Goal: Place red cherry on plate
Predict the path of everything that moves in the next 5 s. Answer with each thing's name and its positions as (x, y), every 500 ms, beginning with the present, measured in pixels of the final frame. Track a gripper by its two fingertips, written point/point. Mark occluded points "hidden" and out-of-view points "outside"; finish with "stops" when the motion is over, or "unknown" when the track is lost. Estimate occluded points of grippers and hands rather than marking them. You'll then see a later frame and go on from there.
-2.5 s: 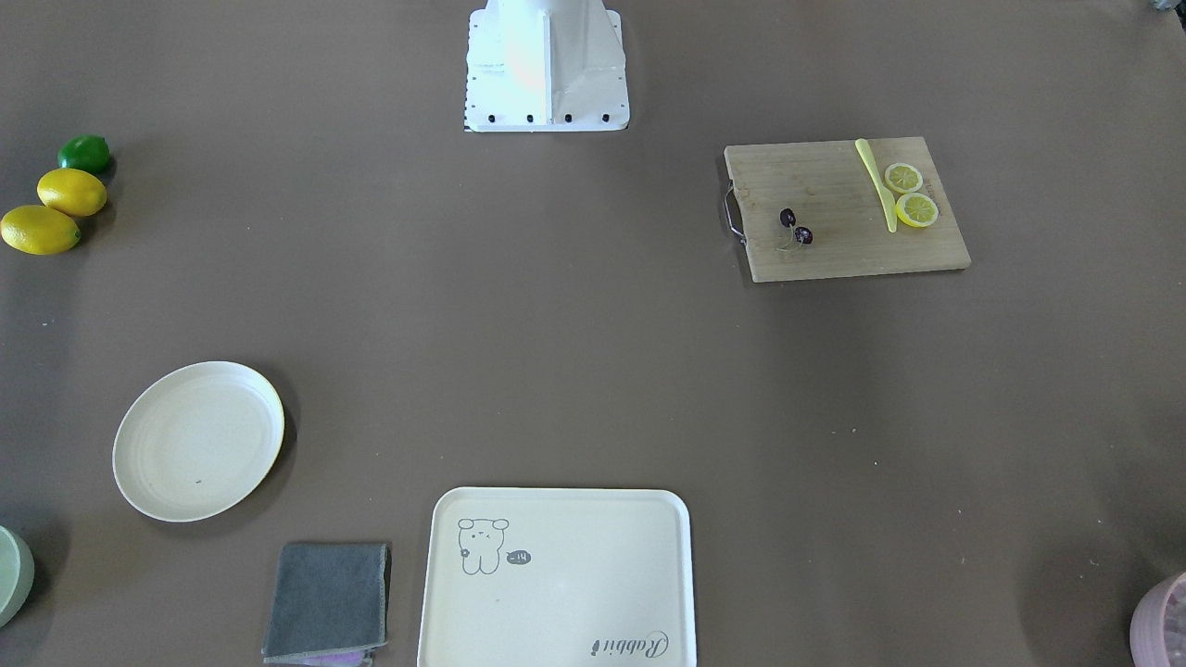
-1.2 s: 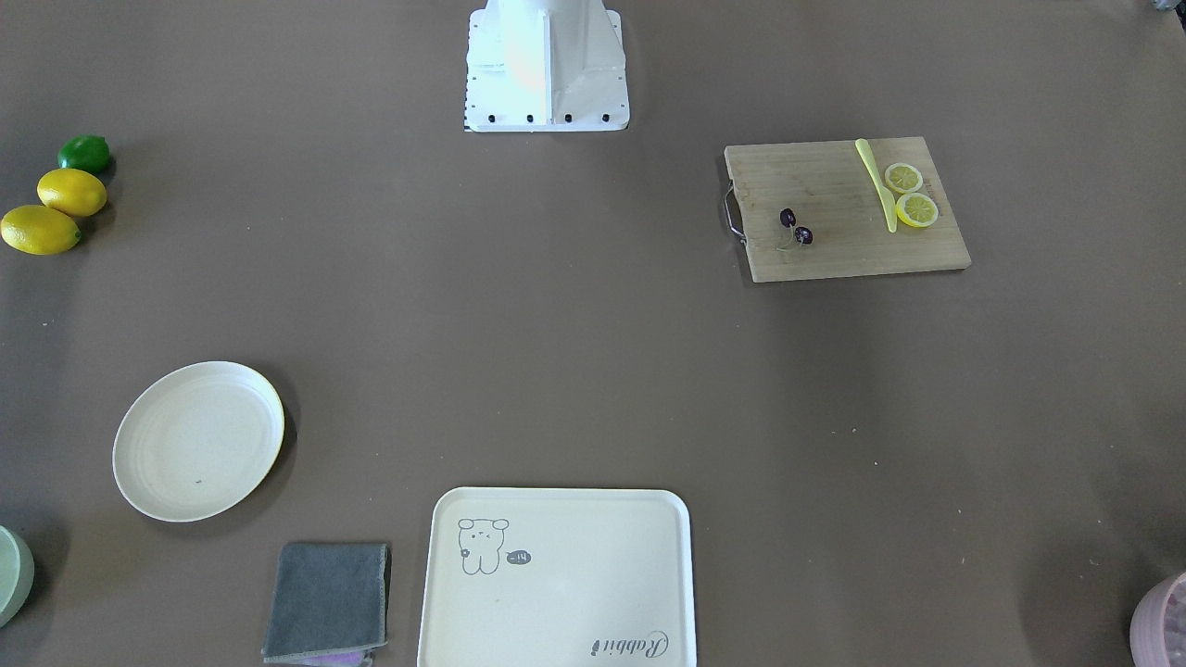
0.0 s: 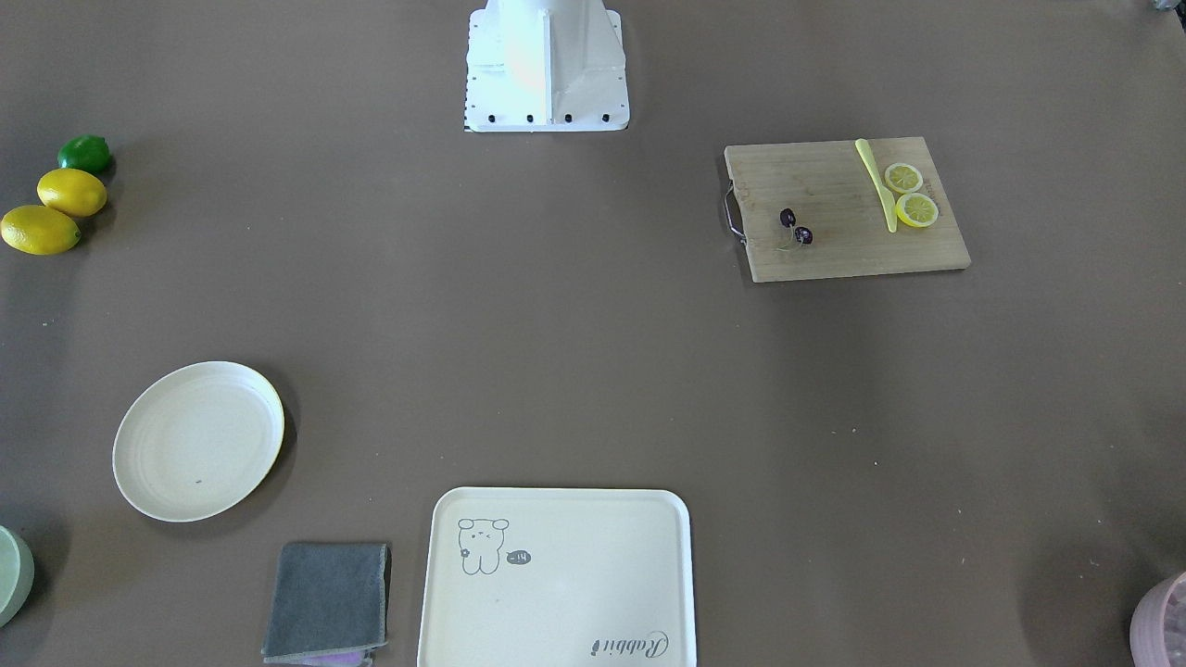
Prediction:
round white plate: (198, 441) (198, 441) (198, 441) (198, 441) (198, 441) (198, 441) (198, 441) (239, 434) (300, 424) (361, 413) (432, 387)
robot's right gripper: outside outside outside outside outside (114, 420)/(32, 434) (163, 427)/(90, 439) (161, 436)/(136, 440) (188, 442)/(185, 443) (246, 431)/(243, 431) (410, 374)/(407, 375)

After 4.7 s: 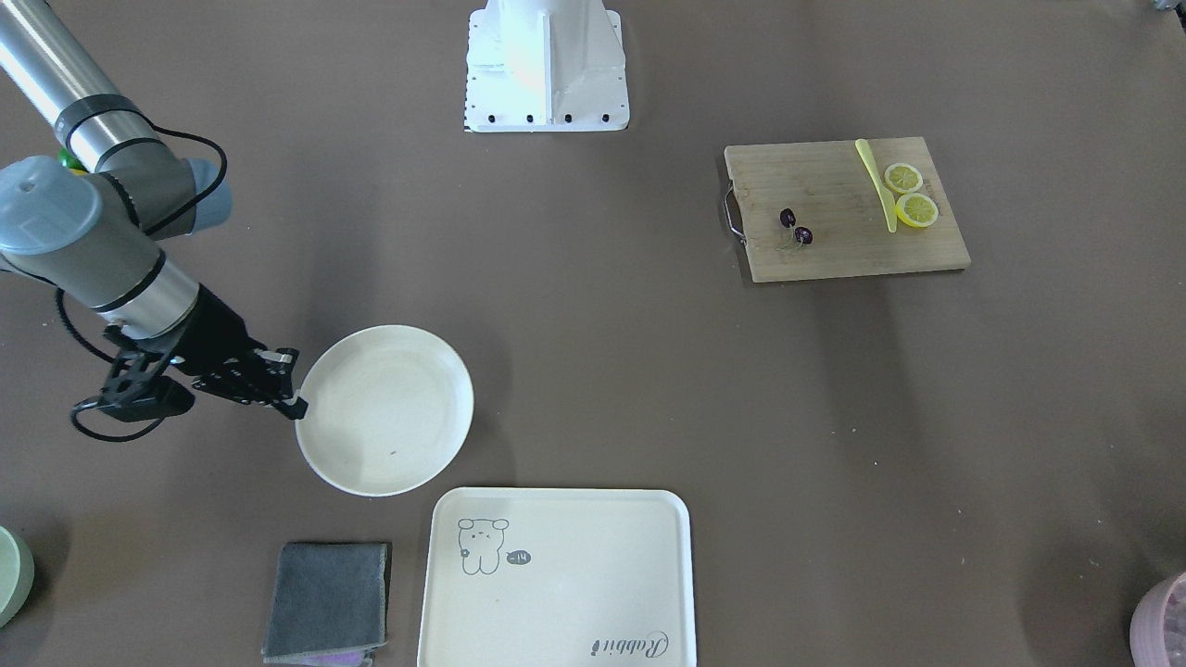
round white plate: (384, 409) (460, 374) (536, 338) (573, 321) stops
robot's left gripper: outside outside outside outside (1113, 318)/(1048, 315) (922, 271)/(864, 274) (844, 238)/(791, 247) (830, 236)/(781, 246) (826, 235)/(785, 243) (814, 235)/(792, 239) (801, 231)/(797, 232)
robot's right gripper: (296, 415)/(293, 415) (455, 355)/(452, 356) (500, 332)/(497, 333) (505, 333)/(468, 343) (411, 364)/(348, 378) (331, 386)/(266, 399) (317, 395)/(251, 406) (313, 401)/(247, 411) (309, 403)/(243, 413) stops

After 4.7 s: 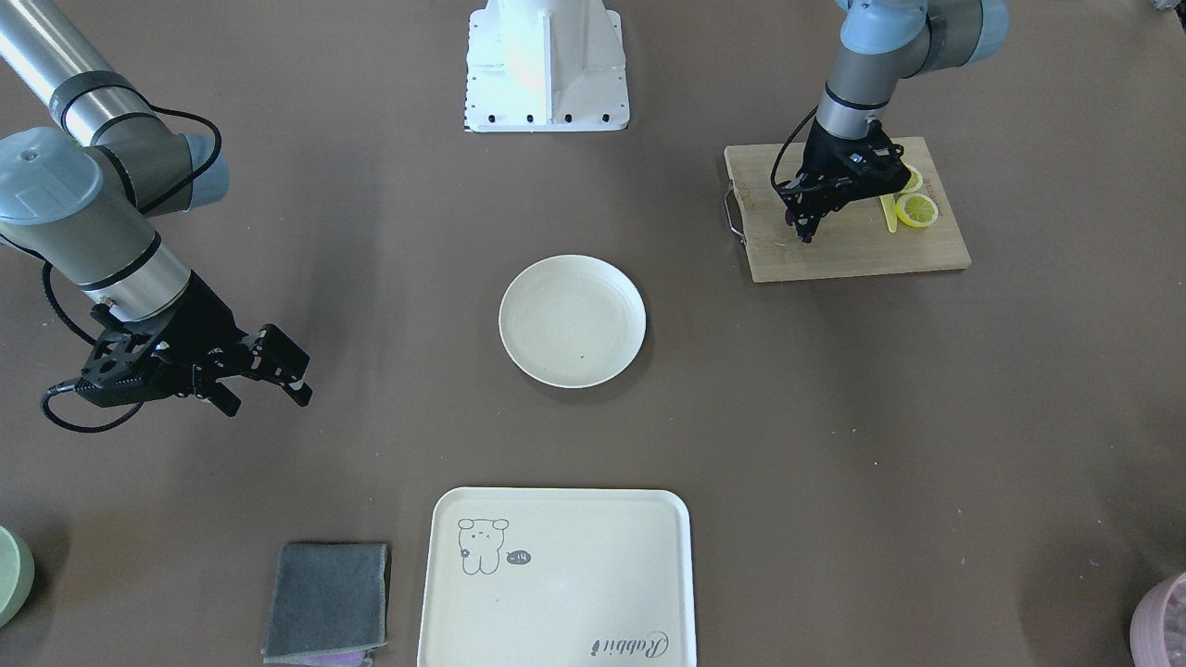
pair of dark red cherries: (799, 228) (773, 230) (746, 232) (676, 238) (579, 250) (569, 272) (559, 294) (551, 314) (555, 326) (558, 335) (558, 335)
robot's left gripper: (806, 234)/(796, 236) (801, 229)/(798, 229) (767, 233)/(763, 233) (656, 231)/(653, 232) (583, 248)/(579, 248) (560, 274)/(556, 274) (555, 298)/(552, 298) (560, 313)/(556, 313) (591, 314)/(547, 311) (633, 312)/(579, 308) (853, 332)/(785, 319)
robot's right gripper: (306, 400)/(239, 410) (303, 399)/(236, 409) (298, 394)/(232, 404) (295, 391)/(229, 401) (295, 390)/(230, 399) (296, 377)/(231, 387) (297, 374)/(232, 384) (298, 373)/(233, 383) (298, 372)/(233, 383) (298, 371)/(233, 382) (215, 374)/(147, 386)

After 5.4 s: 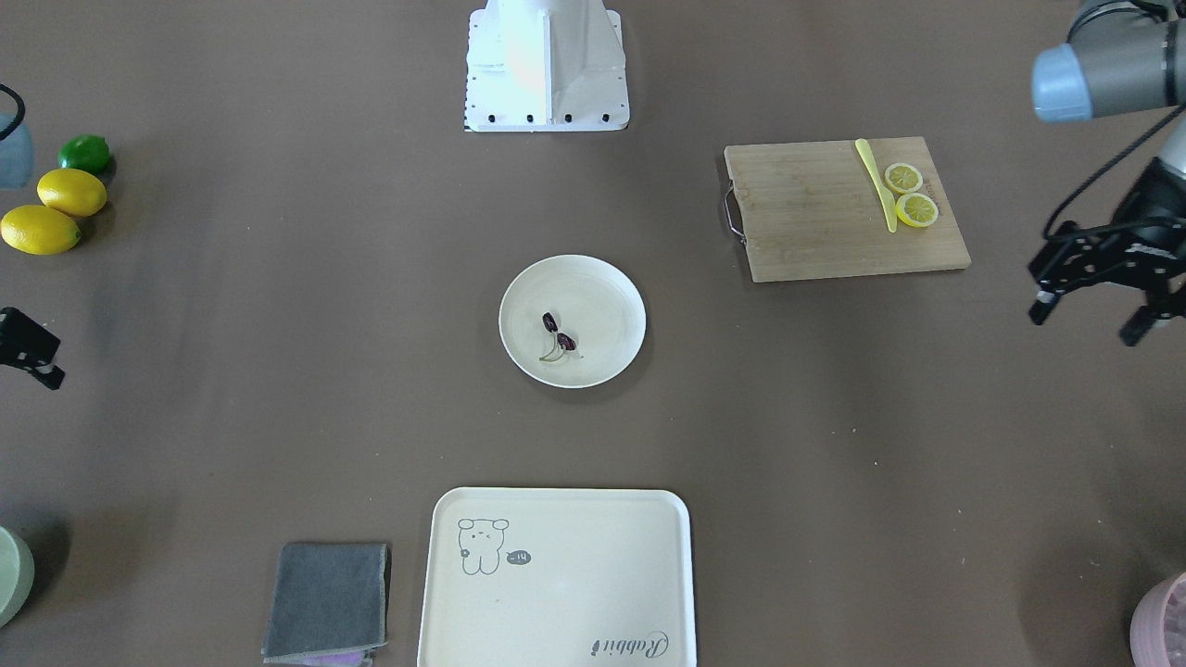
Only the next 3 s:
robot's left gripper: (1107, 337)/(1024, 318) outside outside outside outside stops
robot's right gripper: (63, 384)/outside outside outside outside outside stops

